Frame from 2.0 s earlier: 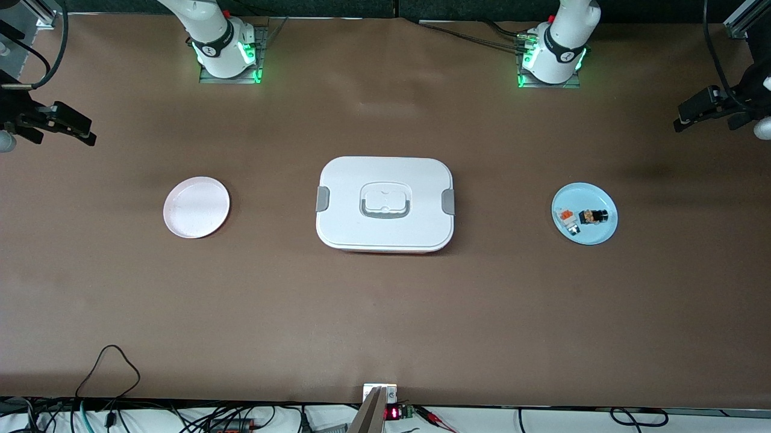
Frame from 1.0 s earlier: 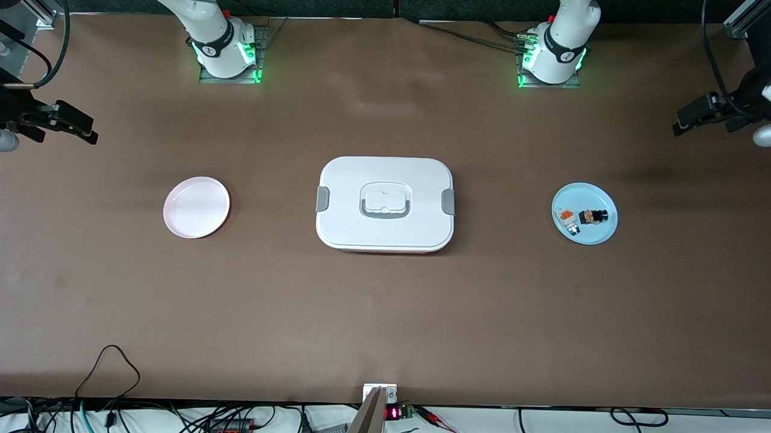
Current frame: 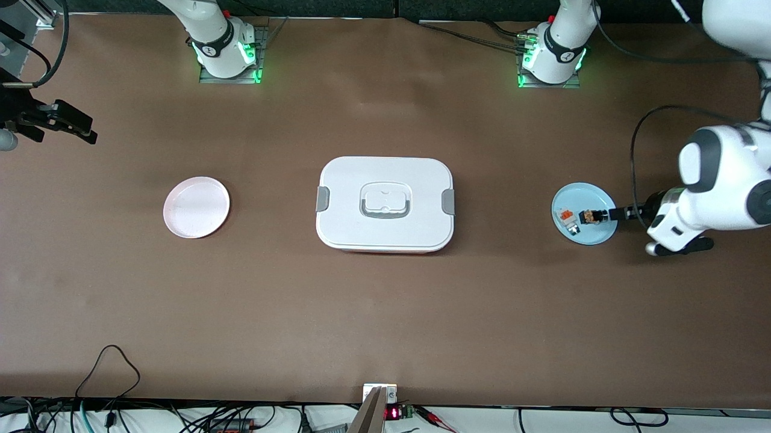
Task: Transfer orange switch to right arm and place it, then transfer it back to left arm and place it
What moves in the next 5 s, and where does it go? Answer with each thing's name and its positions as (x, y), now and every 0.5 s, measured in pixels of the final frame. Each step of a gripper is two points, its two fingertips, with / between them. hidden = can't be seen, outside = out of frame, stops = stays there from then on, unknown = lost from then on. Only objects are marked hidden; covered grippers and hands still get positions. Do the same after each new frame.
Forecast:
black and orange switch: (594, 216) (594, 216) (594, 216) (594, 216) (594, 216) (598, 220) (594, 226) (550, 224) (499, 208) (449, 193) (404, 175)
robot's left gripper: (612, 213)/(647, 208) (596, 223)/(628, 219) (587, 221)/(618, 217) (580, 217)/(611, 213) (579, 214)/(603, 211) (588, 219)/(611, 216) (588, 225)/(610, 216) (541, 230)/(553, 207) (502, 224)/(508, 191) (440, 205)/(443, 169) (385, 183)/(387, 146)
robot's right gripper: (44, 138)/(93, 140) (43, 138)/(92, 140) (39, 137)/(88, 139) (39, 137)/(88, 139) (41, 135)/(90, 137) (42, 135)/(91, 137) (53, 135)/(102, 135) (83, 135)/(128, 133) (155, 154)/(189, 147) (211, 155)/(230, 145) (251, 162)/(268, 149)

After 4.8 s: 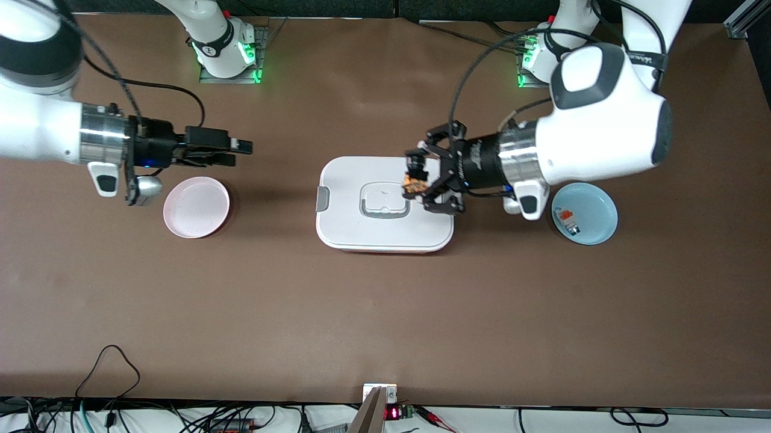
black and orange switch: (414, 183) (382, 157) (350, 131) (347, 129) (345, 129) (343, 129) (343, 130) (343, 131) (344, 137) (322, 168) (264, 190)
robot's left gripper: (403, 193)/(405, 156) (347, 159)/(350, 122) (337, 148)/(340, 110) (332, 144)/(335, 107) (333, 145)/(336, 107) (333, 145)/(336, 107) (332, 146)/(335, 109) (333, 147)/(336, 109) (340, 157)/(344, 108) (413, 178)/(425, 137) (506, 208)/(525, 169)
robot's right gripper: (236, 161)/(253, 149) (278, 155)/(299, 141) (296, 141)/(319, 124) (326, 127)/(352, 109) (328, 134)/(354, 118) (334, 139)/(356, 126) (345, 136)/(355, 130) (346, 136)/(356, 131) (346, 137)/(356, 131) (324, 168)/(334, 163) (263, 194)/(274, 187)

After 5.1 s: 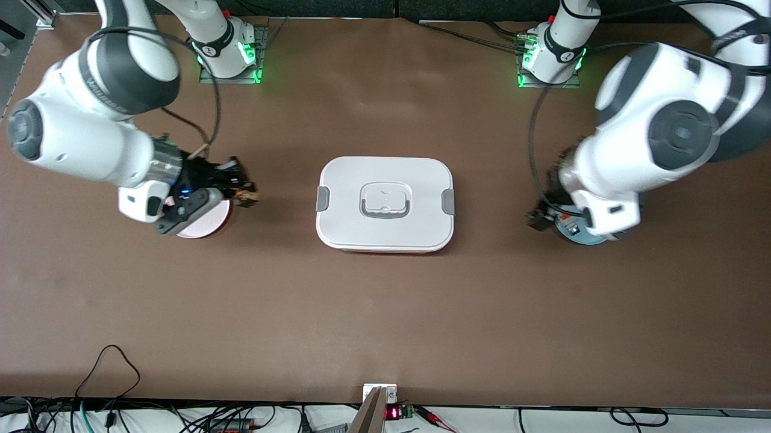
black and orange switch: (246, 195) (197, 198) (169, 202) (180, 203) (190, 202) stops
robot's left gripper: (532, 216)/(551, 178) (590, 224)/(616, 189) (638, 211)/(670, 181) (691, 183)/(733, 159) (736, 142)/outside (693, 149)/(738, 132) (681, 146)/(729, 136) (683, 135)/(733, 127) stops
robot's right gripper: (239, 197)/(250, 189) (166, 203)/(175, 191) (162, 208)/(166, 194) (173, 212)/(176, 200) (189, 210)/(191, 198) (190, 211)/(192, 200) (191, 212)/(193, 200) (181, 219)/(187, 190) (152, 229)/(161, 193) (138, 216)/(153, 177) (136, 191)/(173, 162)

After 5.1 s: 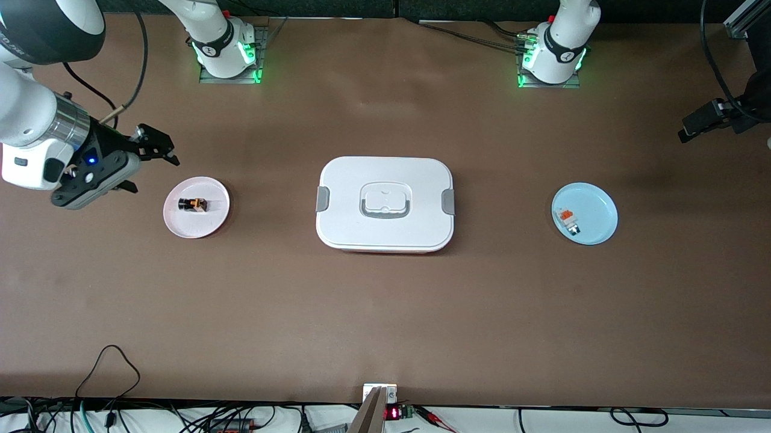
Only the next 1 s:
robot's right gripper: (136, 187)/(174, 163) (61, 152)/(109, 155) (34, 139)/(85, 142)

